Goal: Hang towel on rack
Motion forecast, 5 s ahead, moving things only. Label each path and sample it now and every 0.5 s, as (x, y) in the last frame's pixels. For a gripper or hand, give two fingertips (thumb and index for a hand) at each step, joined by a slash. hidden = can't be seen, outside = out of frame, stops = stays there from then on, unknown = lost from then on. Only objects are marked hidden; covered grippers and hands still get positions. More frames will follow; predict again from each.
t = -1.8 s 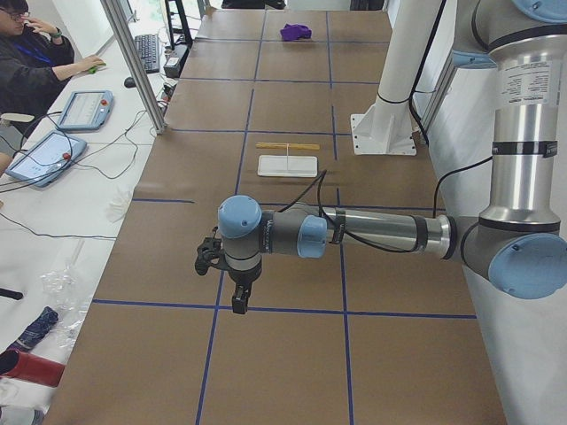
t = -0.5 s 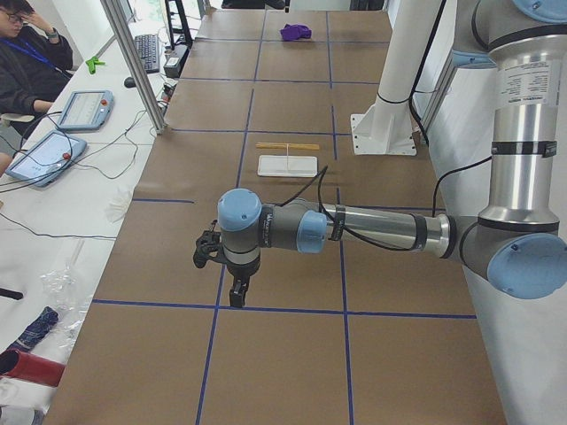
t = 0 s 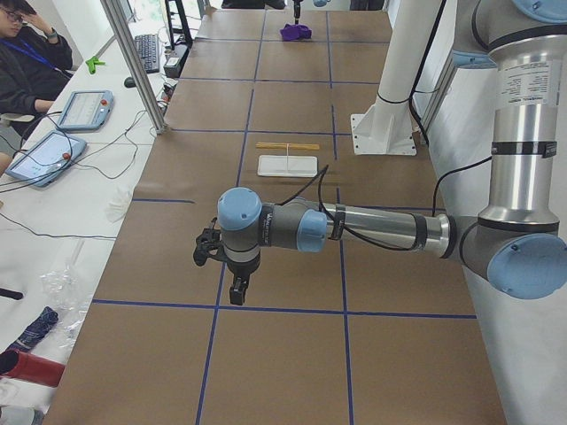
purple towel: (296, 33) (296, 33) (295, 32) (280, 18) (264, 9) (243, 18) (222, 28) (236, 49) (257, 75) hidden hidden
robot's left gripper: (241, 299)/(250, 269) (240, 299)/(250, 268) (239, 298)/(249, 268) (238, 297)/(247, 267) (213, 277)/(228, 249) (188, 243)/(207, 219) (194, 181)/(204, 155) (208, 130)/(212, 102) (223, 99)/(223, 71) (228, 85)/(232, 59) (240, 84)/(246, 61)
robot's right gripper: (299, 31)/(297, 24) (301, 35)/(300, 28) (300, 35)/(299, 32) (294, 29)/(293, 29) (266, 6)/(266, 5) (239, 8)/(238, 7) (228, 27)/(228, 26) (242, 51)/(242, 51) (261, 71)/(261, 71) (269, 78)/(268, 78) (277, 82)/(276, 82)

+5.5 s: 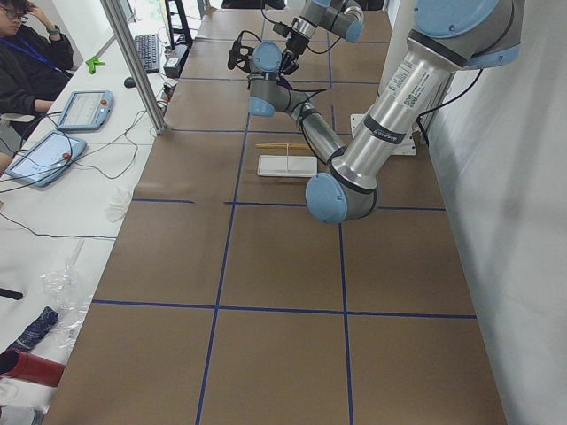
purple towel: hidden hidden hidden hidden hidden hidden hidden (275, 119) (279, 125) (284, 133) (285, 140)
robot's left gripper: (254, 83)/(260, 63) (259, 80)/(263, 67) (263, 72)/(263, 72) (266, 72)/(266, 71) (266, 71)/(266, 71) (269, 73)/(269, 72) (275, 85)/(275, 85) (273, 99)/(273, 99) (281, 115)/(281, 115) (283, 131)/(283, 130) (278, 149)/(278, 149)
robot's right gripper: (278, 83)/(277, 82) (278, 83)/(277, 82) (279, 82)/(278, 82) (285, 80)/(278, 75) (291, 69)/(281, 62) (283, 56)/(275, 49) (274, 38)/(269, 30) (269, 21)/(264, 10) (270, 15)/(267, 5) stops

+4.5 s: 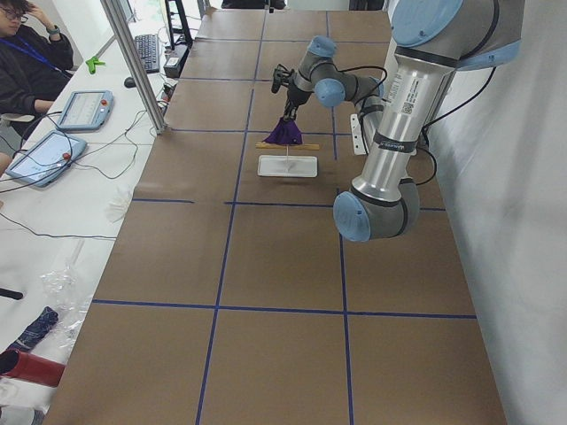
purple towel: (284, 134) (285, 140) (285, 145) stops
hand on the left: (53, 105)/(58, 109) (53, 105)/(58, 109) (53, 105)/(58, 109) (53, 105)/(58, 109) (52, 104)/(58, 107) (46, 94)/(52, 97) (39, 85)/(47, 87) (33, 81)/(42, 84) stops
hand on the right: (27, 15)/(22, 6) (27, 15)/(22, 6) (27, 15)/(22, 6) (27, 15)/(22, 6) (27, 19)/(22, 11) (27, 46)/(21, 43) (27, 73)/(21, 75) (31, 83)/(27, 88) (34, 83)/(31, 90) stops
robot's left gripper: (283, 132)/(283, 132) (278, 150)/(278, 150) (275, 157)/(276, 155) (261, 162)/(267, 149) (244, 173)/(253, 160) (210, 212)/(225, 196) (190, 272)/(209, 248) (233, 319)/(244, 288) (247, 314)/(254, 282) (247, 311)/(253, 280) (245, 309)/(251, 278)
robot's right gripper: (272, 15)/(269, 6) (273, 15)/(269, 6) (273, 15)/(269, 6) (272, 15)/(268, 6) (274, 17)/(272, 7) (275, 15)/(273, 6) (278, 10)/(277, 4) (279, 6)/(279, 1) (280, 7)/(280, 2) (283, 8)/(284, 3) (284, 7)/(285, 2)

